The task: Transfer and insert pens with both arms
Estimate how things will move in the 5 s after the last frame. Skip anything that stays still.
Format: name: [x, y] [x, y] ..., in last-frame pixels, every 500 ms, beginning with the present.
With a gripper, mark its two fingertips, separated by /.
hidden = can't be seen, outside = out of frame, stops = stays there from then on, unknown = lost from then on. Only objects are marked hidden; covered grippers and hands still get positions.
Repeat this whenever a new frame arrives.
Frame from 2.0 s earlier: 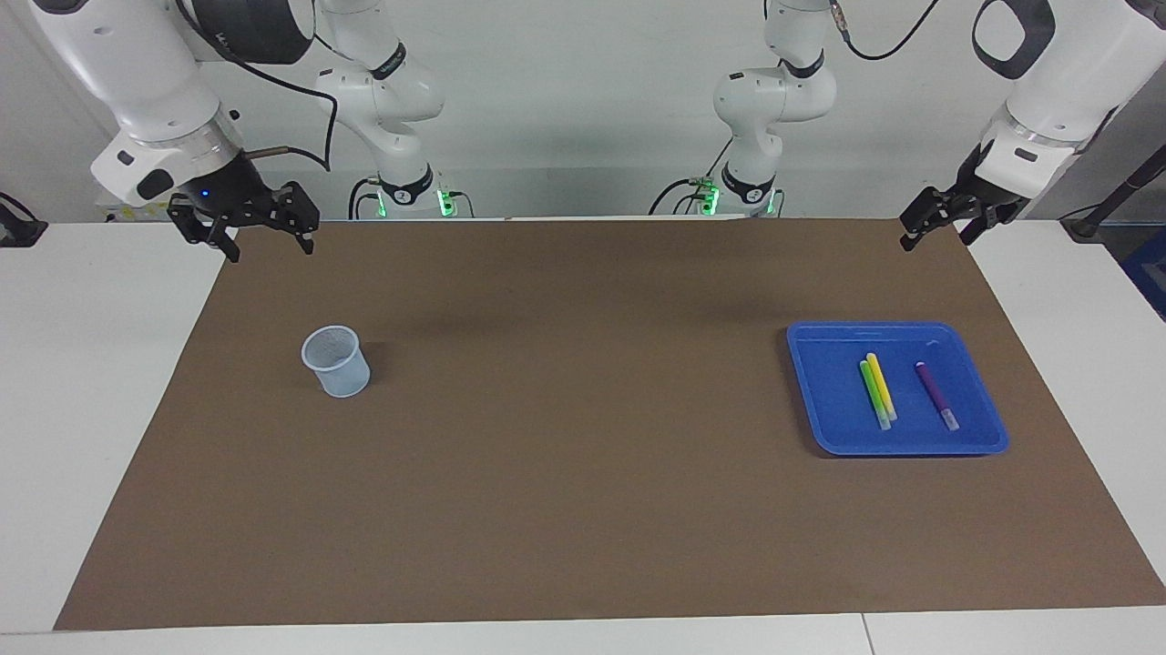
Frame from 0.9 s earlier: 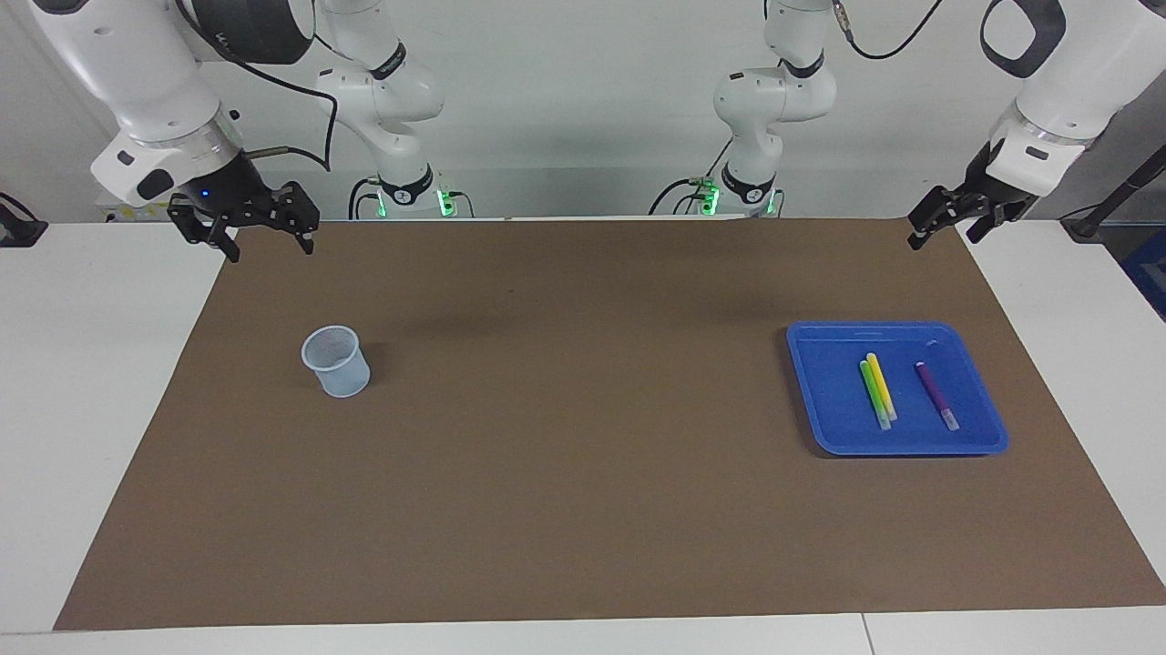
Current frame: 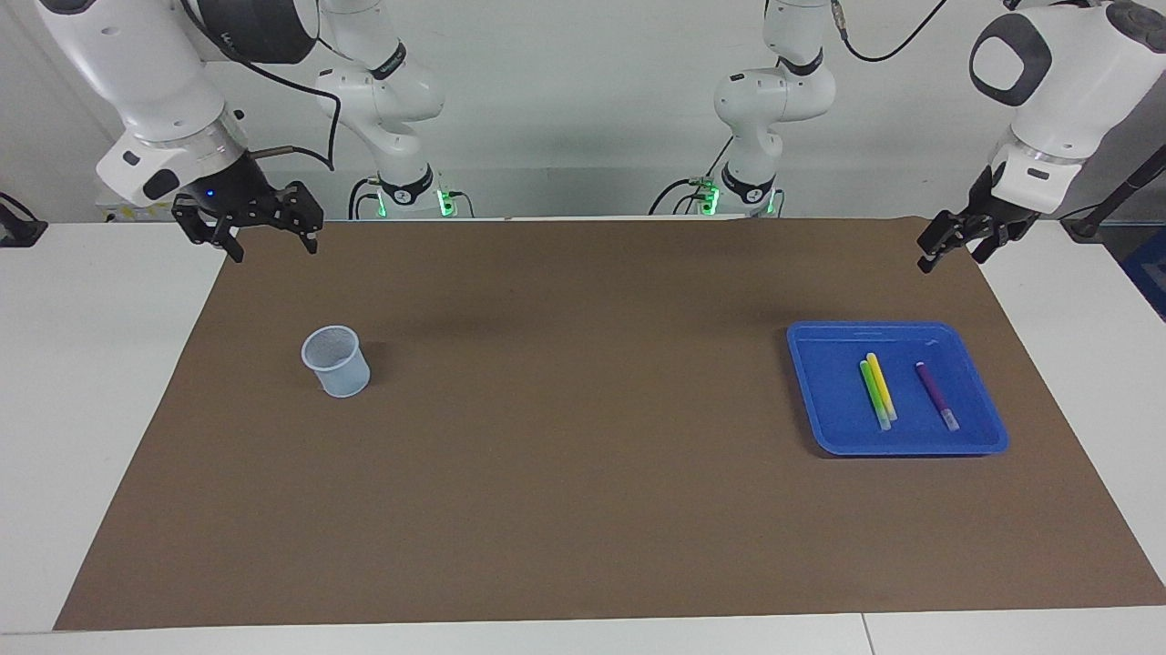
green pen: [874, 395] [874, 395] [874, 395] [874, 395] [874, 395] [874, 395] [872, 392] [868, 387] [863, 373] [833, 338] [768, 314]
robot's left gripper: [928, 267]/[978, 258] [911, 330]/[959, 321] [866, 368]/[912, 360] [840, 375]/[885, 368] [830, 384]/[874, 377] [828, 390]/[872, 383] [833, 392]/[865, 387] [845, 388]/[853, 386] [850, 367]/[857, 364] [823, 323]/[827, 318] [757, 317]/[758, 309]
robot's right gripper: [242, 257]/[310, 249] [270, 257]/[336, 245] [277, 257]/[342, 243] [290, 254]/[355, 239] [338, 247]/[398, 231] [404, 260]/[459, 241] [464, 263]/[516, 243] [514, 272]/[562, 252] [533, 294]/[580, 277] [558, 303]/[607, 285] [591, 308]/[639, 289]

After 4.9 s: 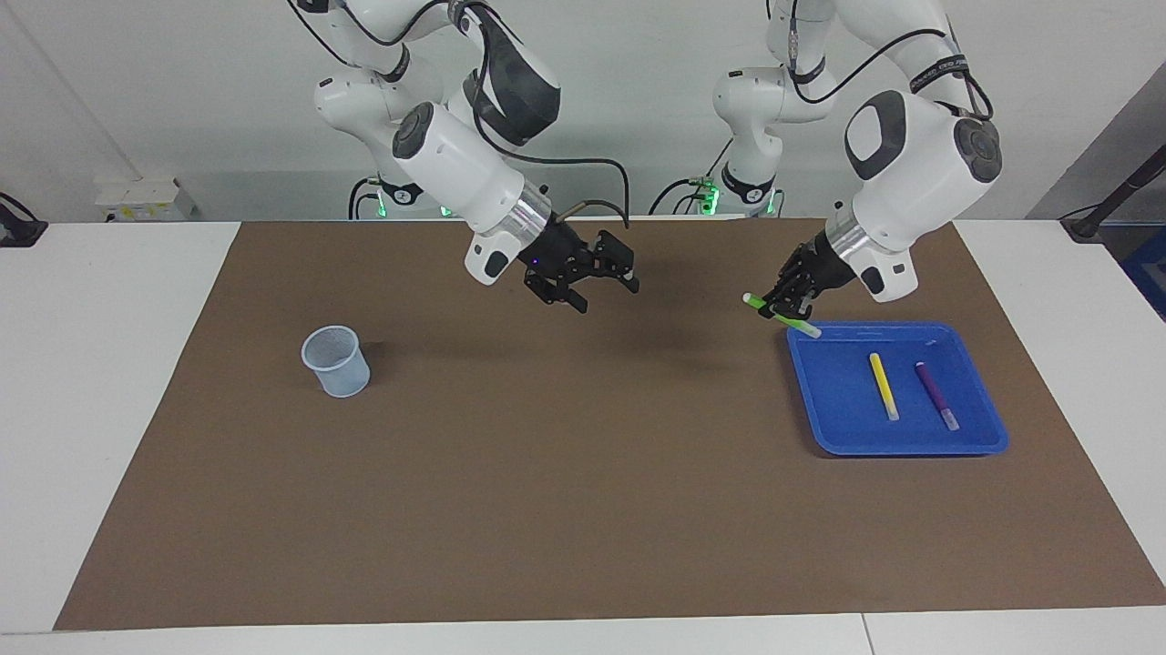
green pen: [782, 315] [724, 311] [693, 310] [686, 309] [681, 309] [665, 310] [619, 319] [526, 327] [448, 318] [358, 317] [337, 320]
robot's left gripper: [768, 314]/[769, 307] [707, 315]/[706, 307] [671, 313]/[670, 305] [671, 313]/[669, 304] [665, 311]/[664, 302] [661, 310]/[660, 301] [664, 315]/[659, 285] [810, 344]/[778, 298] [855, 344]/[821, 301] [882, 340]/[864, 302] [933, 335]/[937, 306]
robot's right gripper: [586, 309]/[633, 290] [617, 308]/[663, 289] [631, 305]/[673, 287] [640, 305]/[669, 292] [651, 302]/[661, 298] [647, 301]/[657, 296] [596, 319]/[607, 316] [514, 319]/[525, 317] [421, 315]/[434, 314] [351, 309]/[364, 307] [314, 309]/[327, 307]

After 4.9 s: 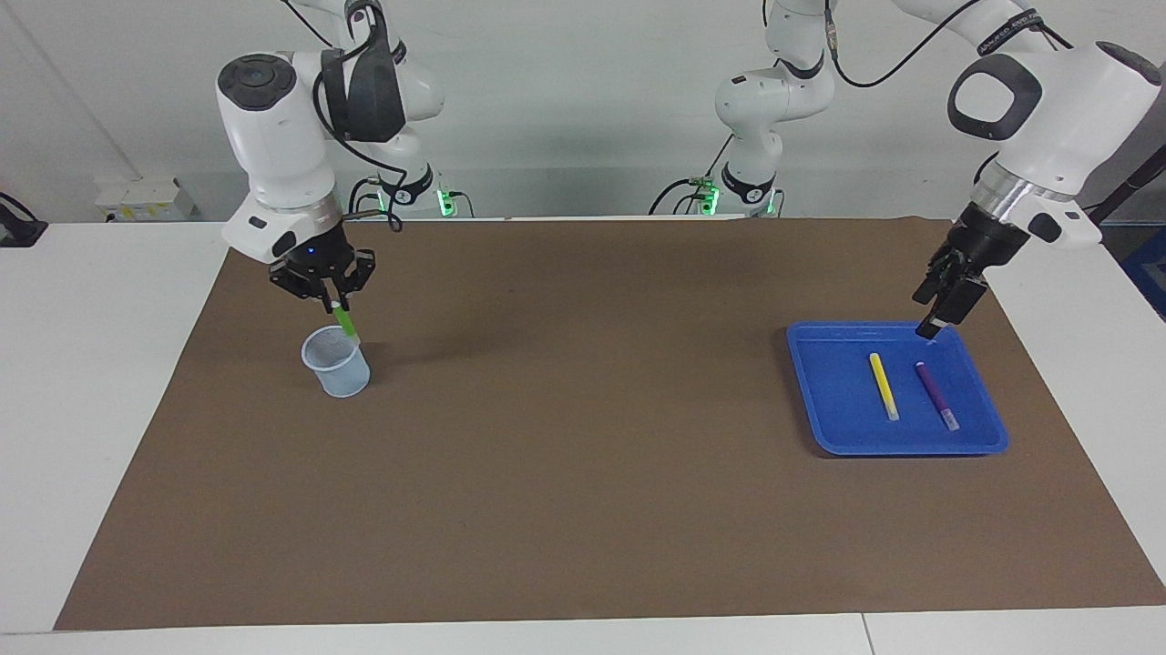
green pen: [343, 317] [321, 330] [324, 338] [330, 346] [331, 352] [338, 358] [344, 359] [341, 350] stops
yellow pen: [882, 386] [882, 386] [882, 386] [882, 386] [882, 386] [882, 386] [880, 385] [877, 380] [886, 350] [831, 317] [751, 296]
robot's left gripper: [928, 334]/[924, 303] [908, 360]/[941, 340] [880, 387]/[925, 381] [865, 387]/[912, 387] [858, 386]/[904, 389] [856, 388]/[894, 390] [870, 390]/[880, 391] [870, 386]/[878, 386] [883, 359]/[891, 358] [825, 321]/[829, 317] [742, 302]/[744, 294]
robot's right gripper: [327, 309]/[340, 308] [302, 316]/[315, 314] [309, 318]/[322, 316] [316, 331]/[328, 329] [311, 336]/[328, 333] [303, 336]/[335, 331] [294, 330]/[343, 322] [303, 302]/[358, 292] [355, 287]/[410, 273] [403, 278]/[453, 260] [478, 265]/[524, 243]

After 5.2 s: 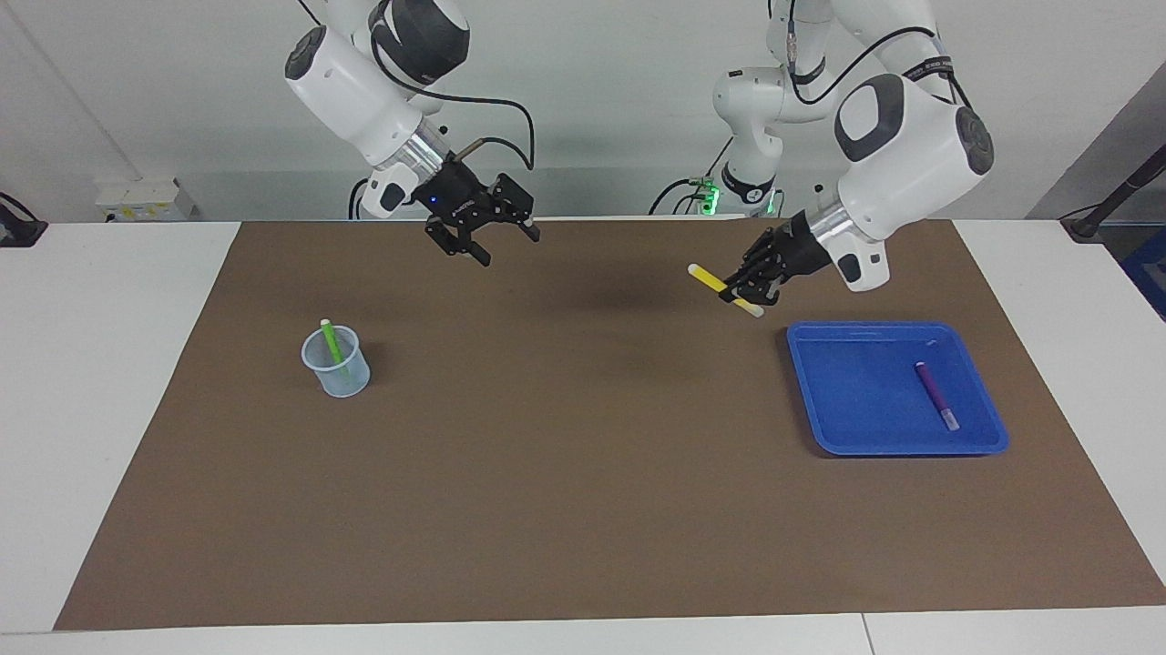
yellow pen: [725, 289] [639, 289] [612, 272] [601, 268] [588, 271] [536, 282] [438, 301] [347, 315] [328, 325] [326, 331] [333, 340]
robot's left gripper: [718, 298]/[719, 290] [637, 299]/[636, 291] [610, 277]/[610, 269] [599, 273]/[600, 266] [597, 276]/[598, 268] [611, 291]/[610, 259] [785, 338]/[752, 294] [861, 344]/[819, 302] [884, 327]/[871, 290] [911, 321]/[942, 299] [931, 346]/[980, 343]
robot's right gripper: [493, 262]/[538, 238] [538, 262]/[583, 237] [553, 267]/[591, 246] [570, 267]/[592, 256] [577, 266]/[588, 260] [527, 280]/[539, 275] [437, 293]/[451, 291] [336, 309]/[351, 307] [311, 314]/[326, 312] [310, 319]/[325, 317] [315, 334]/[329, 332]

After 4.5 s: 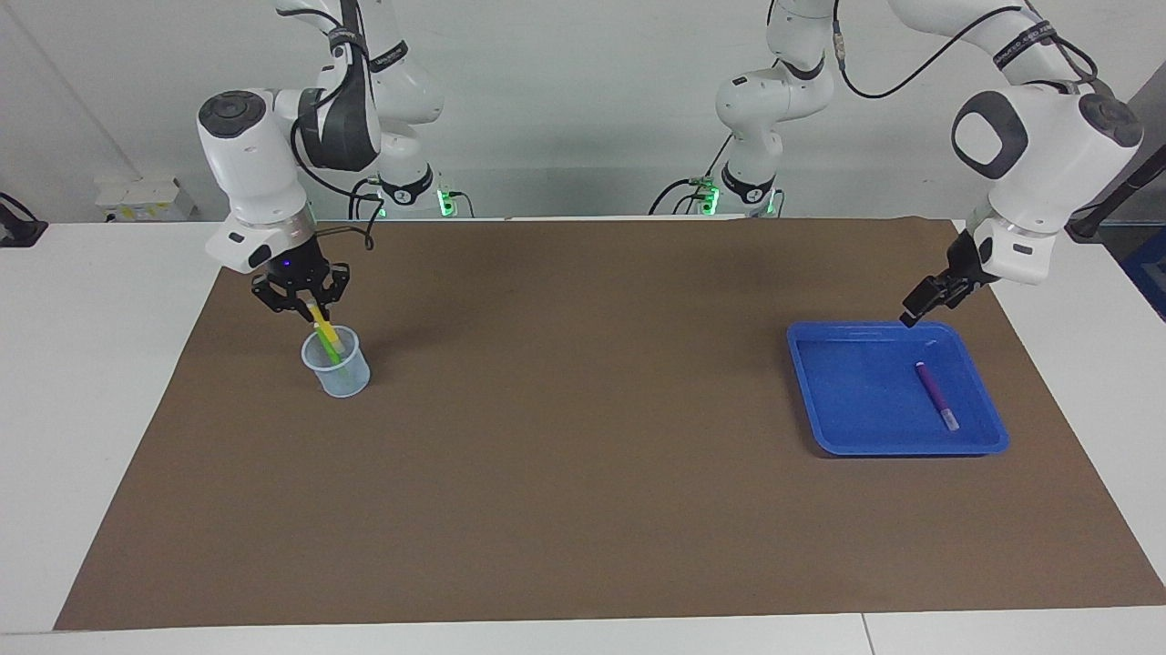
yellow pen: [326, 331] [334, 341] [341, 351] stops
purple pen: [936, 395] [936, 395] [936, 395] [936, 395] [936, 395] [931, 394] [933, 384] [915, 359] [784, 331] [694, 300] [651, 284]
robot's left gripper: [909, 322]/[945, 302] [930, 350]/[981, 348] [908, 388]/[955, 388] [918, 392]/[964, 391] [912, 395]/[952, 395] [922, 397]/[934, 397] [928, 383]/[936, 383] [886, 349]/[893, 346] [779, 334]/[783, 328] [681, 301]/[684, 293] [637, 287]/[639, 279]
robot's right gripper: [310, 320]/[325, 318] [315, 335]/[330, 333] [297, 334]/[349, 326] [301, 308]/[359, 299] [352, 293]/[406, 279] [399, 287]/[447, 267] [453, 273]/[496, 250] [512, 263]/[554, 238] [554, 261]/[596, 237] [576, 276]/[618, 253] [585, 274]/[624, 253]

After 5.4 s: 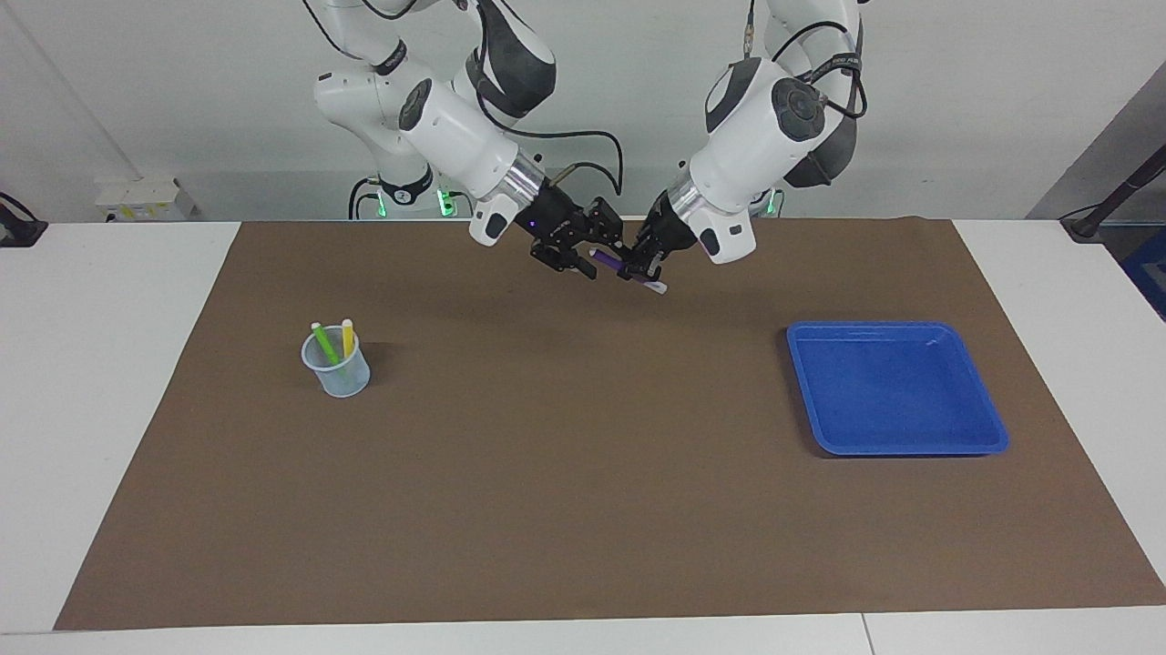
purple pen: [629, 271] [627, 273] [607, 282] [546, 294] [451, 300] [361, 304] [319, 313] [321, 322] [327, 334] [337, 349] [343, 361]
robot's left gripper: [622, 276]/[624, 268] [623, 278]/[625, 270] [623, 280]/[626, 268] [694, 312]/[691, 266] [825, 329]/[816, 287] [892, 318]/[903, 284] [875, 284]/[919, 268] [877, 279]/[929, 272] [892, 286]/[942, 277] stops
robot's right gripper: [596, 275]/[627, 258] [611, 271]/[621, 266] [606, 272]/[616, 267] [538, 295]/[549, 290] [443, 296]/[457, 293] [340, 301]/[355, 298] [304, 305]/[319, 302] [303, 311]/[317, 308] [311, 325]/[324, 323] [306, 334]/[331, 331] [282, 324]/[340, 316]

